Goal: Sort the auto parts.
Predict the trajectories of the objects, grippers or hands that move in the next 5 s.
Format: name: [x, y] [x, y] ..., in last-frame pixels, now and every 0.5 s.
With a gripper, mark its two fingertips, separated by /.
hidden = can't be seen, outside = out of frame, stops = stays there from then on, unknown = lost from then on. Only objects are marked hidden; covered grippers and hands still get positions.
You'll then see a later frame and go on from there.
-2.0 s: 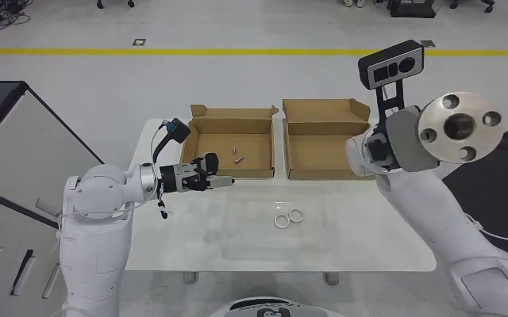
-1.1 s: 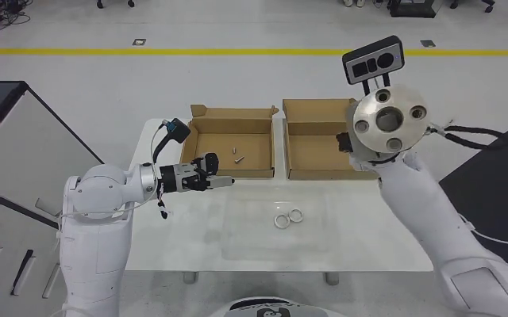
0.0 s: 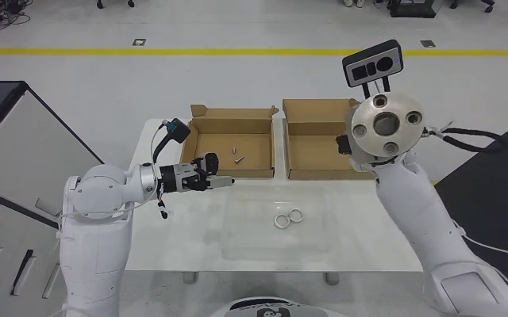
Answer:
metal flange: [387, 124] [392, 117] [386, 115] [362, 121] [338, 126] [342, 135] [349, 142] [356, 144] [354, 152] stops
right gripper: [400, 124]/[369, 129] [405, 119]/[374, 124] [395, 118]/[370, 121] [366, 123]/[354, 121] [336, 128]/[337, 122] [340, 137]/[341, 132] [348, 145]/[348, 139] [354, 147]/[354, 141] [353, 155]/[353, 148] [352, 157]/[352, 148] [347, 145]/[347, 137]

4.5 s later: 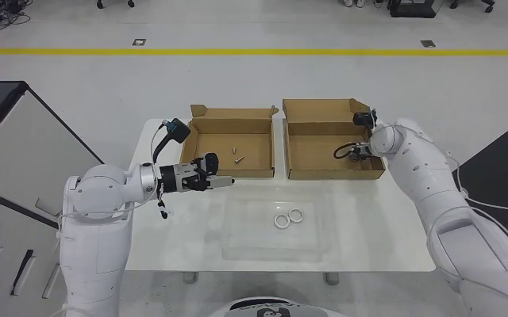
right gripper: [352, 157]/[352, 148] [347, 145]/[347, 137] [326, 145]/[329, 141] [301, 171]/[305, 169] [291, 194]/[295, 192] [288, 204]/[292, 201] [277, 219]/[280, 214] [279, 225]/[280, 219] stops

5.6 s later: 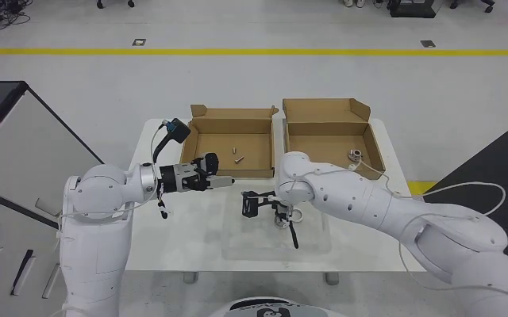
white ring: [282, 221] [281, 221] [280, 221] [278, 220] [287, 210] [287, 198] [286, 185] [289, 174] [315, 156] [375, 130] [401, 116]
right gripper: [280, 226]/[280, 217] [280, 223]/[280, 216] [279, 220]/[279, 213] [278, 219]/[278, 212] [286, 209]/[286, 202] [285, 197]/[286, 190] [284, 184]/[282, 178] [287, 173]/[279, 167] [310, 156]/[296, 151] [366, 131]/[341, 128] [390, 118]/[360, 116]

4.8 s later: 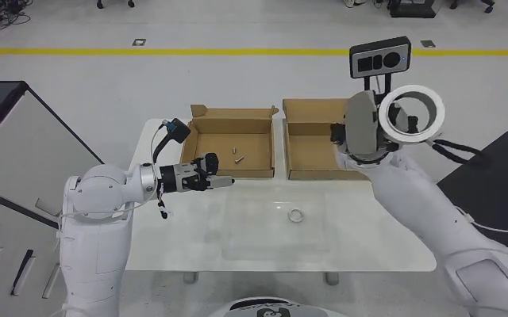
white ring: [411, 114] [385, 120] [358, 126] [339, 133] [372, 132] [361, 126] [351, 127] [362, 131] [361, 142] [349, 148] [342, 147]
right gripper: [399, 116]/[367, 114] [375, 121]/[348, 119] [351, 126]/[328, 124] [334, 133]/[313, 130] [365, 132]/[337, 131] [355, 128]/[331, 126] [347, 128]/[342, 123] [359, 132]/[361, 126] [359, 142]/[360, 136] [349, 148]/[349, 142] [342, 147]/[342, 141]

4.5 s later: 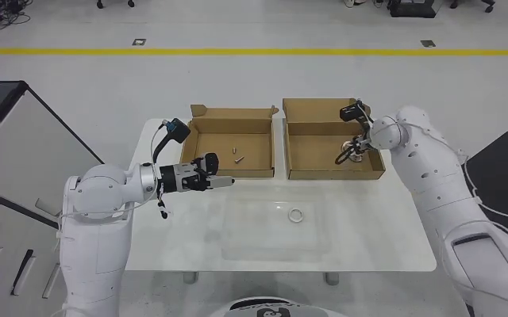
white ring: [349, 148] [342, 147] [339, 151] [338, 154] [338, 154] [338, 154] [338, 154] [338, 154] [338, 154] hidden hidden
right gripper: [349, 148]/[349, 142] [342, 147]/[342, 141] [339, 151]/[339, 144] [334, 149]/[335, 142] [324, 134]/[327, 130] [313, 155]/[316, 151] [300, 185]/[305, 181] [290, 213]/[294, 209] [286, 230]/[290, 224] [289, 233]/[292, 225] [292, 233]/[293, 224]

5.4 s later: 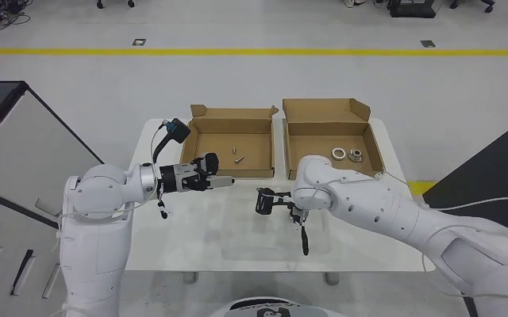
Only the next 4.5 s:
white ring: [295, 216] [295, 216] [294, 216] [293, 219] [289, 224] [287, 226] [286, 224] [285, 221] [291, 214] [294, 202]
right gripper: [294, 229]/[295, 220] [294, 222]/[294, 213] [293, 223]/[293, 214] [291, 226]/[291, 216] [288, 230]/[288, 222] [287, 232]/[287, 225] [286, 230]/[286, 223] [285, 226]/[285, 220] [290, 215]/[291, 209] [292, 201]/[294, 195]

